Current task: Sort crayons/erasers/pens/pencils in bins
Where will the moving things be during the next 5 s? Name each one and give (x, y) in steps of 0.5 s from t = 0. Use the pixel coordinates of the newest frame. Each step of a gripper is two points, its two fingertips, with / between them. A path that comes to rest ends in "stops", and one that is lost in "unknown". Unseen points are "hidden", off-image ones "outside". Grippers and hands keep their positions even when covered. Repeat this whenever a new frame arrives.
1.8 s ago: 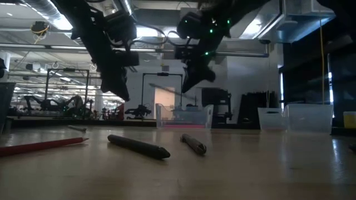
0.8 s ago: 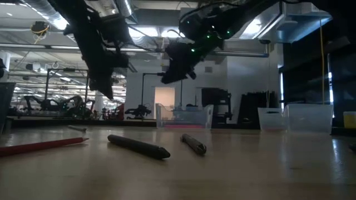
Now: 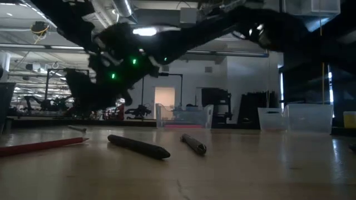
black pencil: (77, 128) (77, 128) (97, 129) (123, 131) (123, 131) (124, 131) (138, 122) (159, 127) (167, 131) (163, 132) (159, 132)
robot's right gripper: (77, 109)/(85, 110) (79, 134)/(87, 135) (112, 145)/(112, 145) (145, 137)/(147, 137) (122, 132)/(126, 131) (124, 138)/(125, 138) (133, 128)/(134, 128) (162, 96)/(162, 96) (166, 97)/(167, 98) (169, 133)/(170, 133) (153, 119)/(155, 119)

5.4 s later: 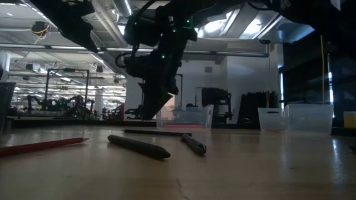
black pencil: (157, 133) (157, 133) (157, 133) (177, 121) (180, 128) (180, 128) (180, 128) (180, 128) (181, 129) (180, 129) (176, 126)
robot's right gripper: (145, 120)/(148, 120) (157, 137)/(159, 137) (160, 136)/(161, 136) (174, 96)/(174, 96) (179, 100)/(179, 100) (181, 124)/(182, 124) (180, 129)/(181, 126) (182, 130)/(183, 128) (189, 130)/(189, 130) (186, 126)/(186, 126) (182, 91)/(183, 90)

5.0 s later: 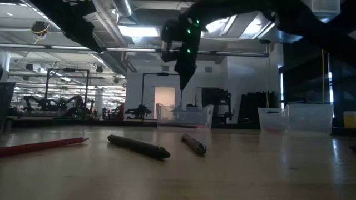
robot's left gripper: (98, 51)/(101, 52) (98, 51)/(101, 52) (103, 48)/(106, 49) (104, 48)/(106, 48) (104, 48)/(106, 48) (119, 55)/(121, 55) (137, 94)/(138, 94) (152, 117)/(153, 117) (154, 129)/(156, 130) (149, 134)/(149, 134) (153, 131)/(153, 131)
robot's right gripper: (182, 90)/(182, 90) (160, 92)/(160, 92) (131, 104)/(135, 99) (140, 122)/(143, 120) (140, 121)/(144, 120) (146, 85)/(148, 85) (146, 93)/(148, 94) (178, 84)/(181, 85) (190, 88)/(193, 90) (187, 84)/(190, 85) (196, 100)/(199, 100)

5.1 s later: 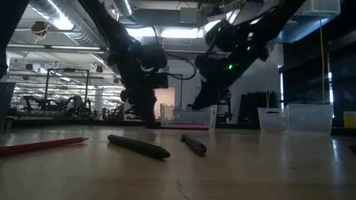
black pencil: (177, 128) (182, 127) (181, 128) (180, 132) (185, 132) (188, 132) (193, 131) stops
robot's left gripper: (154, 128)/(154, 128) (157, 128)/(157, 128) (160, 126)/(159, 126) (158, 126)/(158, 126) (151, 115)/(151, 116) (142, 88)/(143, 89) (126, 106)/(127, 107) (123, 114)/(124, 114) (128, 110)/(129, 111) (132, 108)/(133, 109) (132, 107)/(133, 108)
robot's right gripper: (193, 109)/(196, 109) (176, 133)/(180, 132) (177, 104)/(180, 105) (177, 123)/(180, 124) (185, 134)/(186, 133) (191, 139)/(191, 139) (192, 131)/(192, 131) (188, 106)/(188, 106) (192, 115)/(193, 114) (195, 131)/(195, 130) (201, 142)/(201, 141)

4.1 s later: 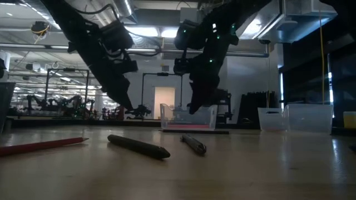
black pencil: (194, 132) (194, 132) (194, 132) (193, 124) (190, 103) (188, 110) (188, 122) stops
robot's left gripper: (130, 109)/(131, 110) (132, 108)/(133, 109) (132, 107)/(134, 108) (134, 105)/(135, 106) (133, 105)/(134, 106) (133, 104)/(135, 106) (141, 105)/(141, 106) (155, 88)/(152, 88) (164, 76)/(160, 77) (157, 88)/(154, 90) (115, 92)/(114, 94)
robot's right gripper: (191, 115)/(192, 114) (197, 135)/(197, 134) (201, 141)/(201, 140) (191, 115)/(190, 115) (188, 92)/(188, 91) (188, 97)/(189, 95) (185, 97)/(186, 98) (214, 96)/(214, 97) (252, 102)/(242, 103) (295, 101)/(276, 102) (137, 105)/(131, 102)

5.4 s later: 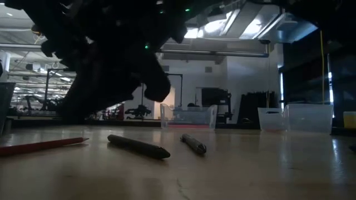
red pencil: (42, 146) (45, 145) (58, 145) (71, 148) (67, 152) (68, 151) (77, 150) (96, 137) (150, 104) (181, 114) (177, 128)
black pen: (139, 147) (139, 147) (146, 147) (157, 147) (157, 147) (157, 147) (160, 147) (168, 147) (177, 147) stops
dark grey pen: (194, 144) (194, 144) (194, 144) (194, 144) (194, 144) (194, 144) (194, 144) (196, 144) (206, 144) stops
robot's left gripper: (100, 82)/(99, 82) (98, 80)/(96, 81) (99, 80)/(97, 80) (102, 77)/(101, 78) (109, 84)/(109, 85) (96, 94)/(95, 93) (96, 92)/(94, 91) (97, 90)/(95, 88) (98, 91)/(96, 90) (101, 87)/(100, 88) (94, 93)/(93, 93)
robot's right gripper: (67, 117)/(60, 112) (59, 152)/(50, 147) (86, 149)/(86, 149) (155, 114)/(155, 114) (133, 103)/(130, 103) (114, 146)/(103, 140) (142, 161)/(137, 159) (141, 153)/(140, 153) (173, 91)/(172, 91) (185, 90)/(185, 90) (181, 92)/(182, 92)

